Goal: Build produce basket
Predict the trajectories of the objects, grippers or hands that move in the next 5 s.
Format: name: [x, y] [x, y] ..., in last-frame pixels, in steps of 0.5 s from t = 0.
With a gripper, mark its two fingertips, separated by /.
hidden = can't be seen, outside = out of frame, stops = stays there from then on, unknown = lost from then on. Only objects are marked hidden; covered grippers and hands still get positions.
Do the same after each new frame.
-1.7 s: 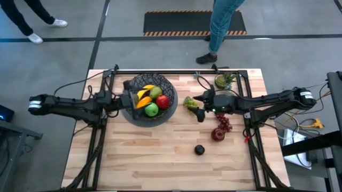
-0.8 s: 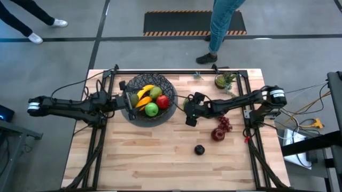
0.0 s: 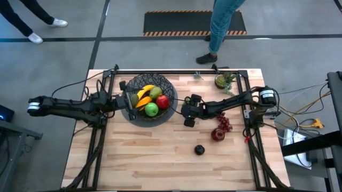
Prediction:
green grape bunch: [191, 105] [191, 105] [191, 105] [191, 105] [190, 104] [188, 103] [189, 95] [189, 83] [183, 74] [171, 69] [156, 70]
robot's left gripper: [144, 89]/[147, 103] [144, 89]/[147, 103] [144, 89]/[147, 103] [144, 89]/[147, 103] [144, 89]/[147, 103] [144, 89]/[147, 103] [144, 89]/[147, 103] [141, 90]/[144, 104] [137, 93]/[140, 108] stops
robot's right gripper: [183, 111]/[185, 106] [185, 108]/[185, 106] [185, 107]/[185, 107] [185, 104]/[185, 104] [187, 98]/[187, 98] [189, 94]/[189, 94] [189, 84]/[189, 84] [189, 67]/[189, 67] [185, 57]/[185, 57] [173, 54]/[173, 54] [154, 55]/[154, 55]

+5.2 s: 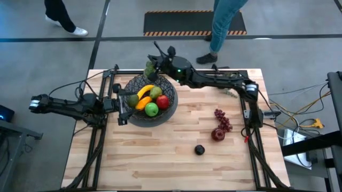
green grape bunch: [150, 70] [145, 75] [148, 79] [151, 82] [151, 83] stops
robot's right gripper: [150, 55]/[150, 55] [140, 62]/[140, 62] [141, 70]/[141, 70] [144, 72]/[144, 72] [147, 73]/[147, 73] [147, 74]/[149, 71] [162, 82]/[164, 77] [180, 104]/[182, 101] [203, 116]/[207, 113] [219, 122]/[225, 119] [221, 122]/[226, 118]

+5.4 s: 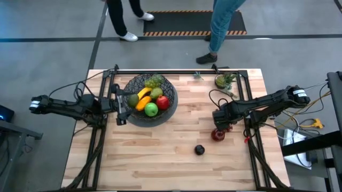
red grape bunch: [223, 121] [223, 121] [223, 120] [222, 120] [222, 119] [222, 118] [222, 118] [221, 117] [221, 117] [219, 115] [210, 109]
dark red apple: [217, 134] [217, 134] [217, 134] [217, 135] [212, 141] [209, 145] [213, 146] stops
robot's left gripper: [134, 94]/[137, 108] [132, 92]/[135, 106] [131, 88]/[135, 102] stops
robot's right gripper: [226, 125]/[232, 121] [218, 112]/[224, 108] [225, 123]/[230, 118] [221, 126]/[229, 121] [219, 124]/[227, 120] [219, 119]/[225, 116] [220, 119]/[223, 117] [219, 117]/[221, 116] [218, 116]/[219, 116] [218, 114]/[218, 114] [214, 106]/[214, 106]

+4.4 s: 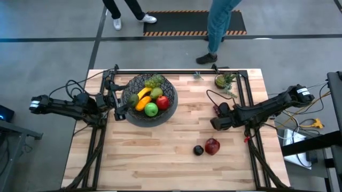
red grape bunch: [221, 116] [212, 110] [202, 105] [190, 99] [170, 91] [161, 85] [161, 88] stops
robot's left gripper: [129, 86]/[133, 100] [129, 86]/[133, 100] [128, 83]/[134, 96] [129, 83]/[136, 95] [125, 82]/[132, 95] [122, 82]/[130, 94] [123, 82]/[130, 94] [122, 82]/[130, 94] [122, 82]/[130, 94] [127, 87]/[132, 100] [144, 101]/[143, 115]
robot's right gripper: [218, 115]/[218, 115] [216, 108]/[216, 108] [205, 100]/[205, 100] [191, 96]/[191, 96] [170, 86]/[170, 86] [159, 80]/[159, 80] [159, 84]/[159, 84] [161, 87]/[161, 87] [160, 88]/[163, 85] [166, 89]/[170, 84] [180, 112]/[182, 106]

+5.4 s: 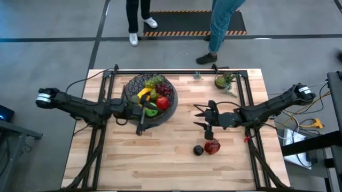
dark plum: [198, 150] [198, 150] [198, 150] [198, 150] [198, 150] [198, 150] [198, 150] [190, 143] [176, 133] [162, 123] [143, 105]
robot's left gripper: [161, 110]/[159, 124] [177, 125]/[174, 139] [193, 143]/[191, 156] [200, 145]/[199, 157] [199, 144]/[199, 156] [200, 144]/[199, 156] [200, 144]/[200, 156] [200, 145]/[200, 155] [193, 139]/[193, 149] [167, 121]/[169, 131] [141, 98]/[146, 106]
robot's right gripper: [193, 122]/[194, 117] [200, 125]/[200, 119] [202, 118]/[203, 113] [208, 119]/[208, 116] [208, 119]/[208, 116] [208, 119]/[208, 116] [207, 119]/[207, 116] [207, 120]/[207, 117] [207, 120]/[207, 117] [206, 120]/[206, 117] [205, 115]/[205, 112]

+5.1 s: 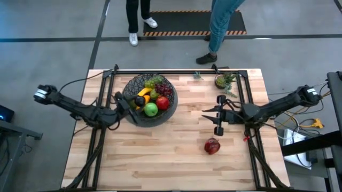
dark plum: [139, 101] [140, 98] [142, 90] [140, 89] [140, 89] [142, 90] stops
robot's left gripper: [139, 96]/[145, 104] [139, 94]/[145, 101] [142, 86]/[149, 91] [138, 87]/[144, 90] [138, 87]/[145, 91] [138, 86]/[146, 90] [142, 80]/[149, 85] [147, 98]/[149, 111] [153, 119]/[152, 132] [161, 114]/[162, 127] [159, 112]/[160, 124]
robot's right gripper: [202, 115]/[202, 112] [194, 103]/[195, 100] [192, 103]/[193, 100] [192, 103]/[193, 101] [192, 103]/[193, 100] [192, 103]/[193, 101] [192, 104]/[192, 101] [191, 108]/[191, 106] [191, 109]/[191, 106] [189, 113]/[189, 110] [197, 126]/[197, 123]

